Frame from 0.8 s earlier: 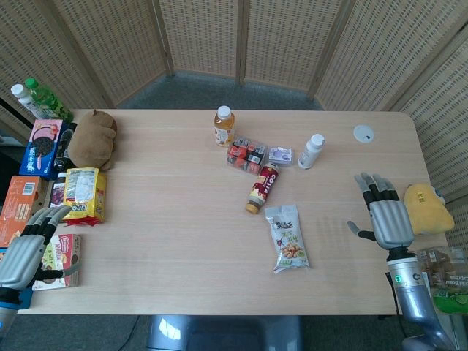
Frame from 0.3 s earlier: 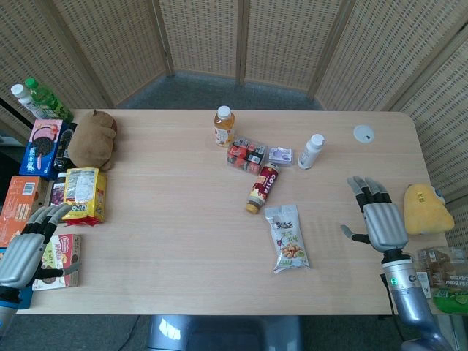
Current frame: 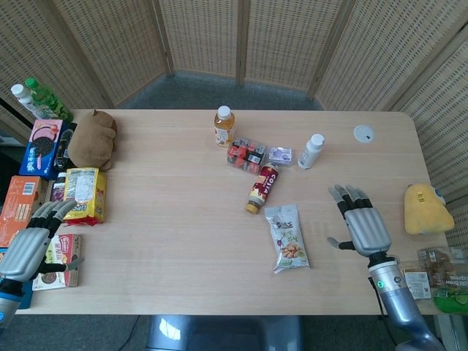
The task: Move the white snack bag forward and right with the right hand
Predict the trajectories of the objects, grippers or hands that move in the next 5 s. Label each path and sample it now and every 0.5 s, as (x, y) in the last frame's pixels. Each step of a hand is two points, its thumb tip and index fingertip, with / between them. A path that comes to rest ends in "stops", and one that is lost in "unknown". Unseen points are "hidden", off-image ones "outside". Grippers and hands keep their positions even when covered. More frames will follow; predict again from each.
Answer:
white snack bag: (287, 238) (287, 238) (287, 238) (287, 238) (288, 235) (302, 215) (306, 210) (306, 209) (306, 209) (309, 217) (312, 220)
right robot hand: (328, 239)/(330, 189) (306, 250)/(304, 201) (291, 261)/(282, 212) (285, 261)/(274, 214) (280, 259)/(270, 214) (291, 237)/(285, 193) (293, 230)/(289, 186) (295, 228)/(296, 186) (298, 225)/(302, 188) (302, 222)/(303, 193) (306, 218)/(306, 193)

